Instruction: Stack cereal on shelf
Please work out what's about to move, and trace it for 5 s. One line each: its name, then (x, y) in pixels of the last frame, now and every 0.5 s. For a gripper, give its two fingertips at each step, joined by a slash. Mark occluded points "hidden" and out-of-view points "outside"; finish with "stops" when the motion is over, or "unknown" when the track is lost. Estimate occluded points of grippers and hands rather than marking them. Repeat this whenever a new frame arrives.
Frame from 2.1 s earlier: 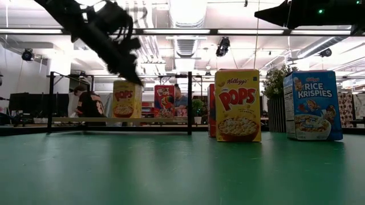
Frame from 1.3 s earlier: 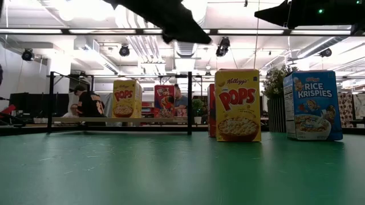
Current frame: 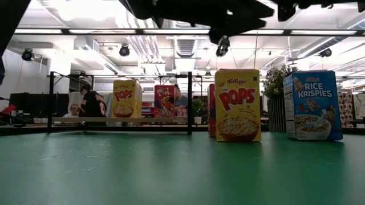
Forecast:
robot's left gripper: (265, 23)/(271, 13) (290, 47)/(299, 41) (292, 65)/(303, 58) (290, 66)/(306, 56) (292, 74)/(308, 66) (290, 66)/(304, 55) (289, 33)/(301, 22) outside outside outside outside
robot's right gripper: outside outside outside outside outside outside outside outside (295, 28)/(295, 28) (307, 46)/(304, 48) (316, 59)/(304, 65)

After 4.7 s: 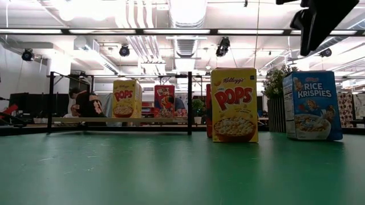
blue Rice Krispies box: (313, 106) (313, 106) (313, 105) (307, 85) (282, 50) (246, 17) (232, 19) (218, 21) (210, 21) (207, 20) (206, 20)
robot's left gripper: outside outside outside outside outside outside (191, 7)/outside (191, 17)/(195, 7) (191, 11)/outside (194, 16)/(197, 6) (195, 15)/(197, 8)
robot's right gripper: (314, 51)/(306, 57) (316, 73)/(302, 75) (307, 81)/(295, 83) (302, 77)/(296, 79) (274, 18)/(270, 23) outside outside outside outside/(205, 0) outside outside

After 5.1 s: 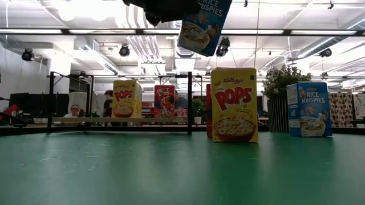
blue Rice Krispies box: (206, 20) (198, 3) hidden hidden hidden hidden hidden hidden hidden (159, 0) (160, 0)
robot's left gripper: (194, 15)/(196, 9) outside outside outside outside outside outside outside outside outside outside
robot's right gripper: outside outside outside outside/(205, 1) outside outside outside outside outside outside outside

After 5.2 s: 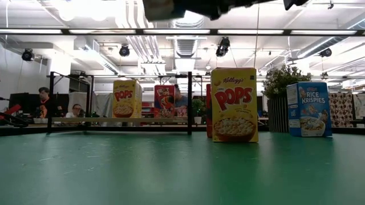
blue Rice Krispies box: (161, 0) (162, 8) (163, 12) (163, 13) (163, 77) (163, 120) (163, 120) (162, 120) (162, 120) (162, 120) (171, 79)
robot's left gripper: outside outside outside outside outside (146, 5)/outside (133, 2)/outside outside (126, 2)/outside (126, 2)/outside outside
robot's right gripper: (175, 2)/(176, 7) (180, 22)/(180, 25) (180, 23)/(180, 25) (180, 25)/(181, 27) (180, 24)/(181, 27) (181, 26)/(182, 32) (164, 46)/(166, 51) (160, 92)/(162, 93) (161, 114)/(162, 114) (159, 112)/(160, 112) (161, 79)/(161, 81)

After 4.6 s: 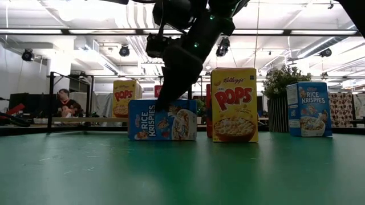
blue Rice Krispies box: (162, 120) (173, 69) (185, 18) (188, 6) (188, 8) (188, 8) (188, 8) (187, 10) (180, 9) (137, 26) (92, 48)
robot's left gripper: (126, 2)/outside outside outside outside outside outside outside outside outside (130, 1)/outside (90, 28)/(96, 29)
robot's right gripper: (159, 112)/(160, 112) (166, 64)/(166, 67) outside/(188, 5) outside outside outside outside outside/(194, 3) outside/(195, 3) outside outside

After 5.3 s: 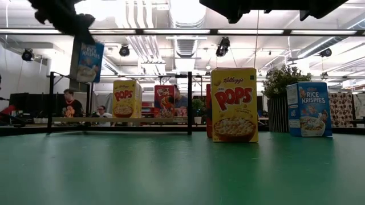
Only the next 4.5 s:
blue Rice Krispies box: (87, 59) (84, 81) (77, 91) (65, 100) (36, 119) (36, 119) (36, 119) (36, 119) (38, 119) (40, 118)
robot's left gripper: (87, 41)/(93, 43) (84, 64)/(91, 66) (79, 70)/(88, 72) (78, 72)/(88, 75) (95, 71)/(104, 71) (60, 81)/(72, 77) (33, 87)/(48, 89) (38, 96)/(54, 98) (39, 105)/(55, 109) (46, 103)/(61, 108)

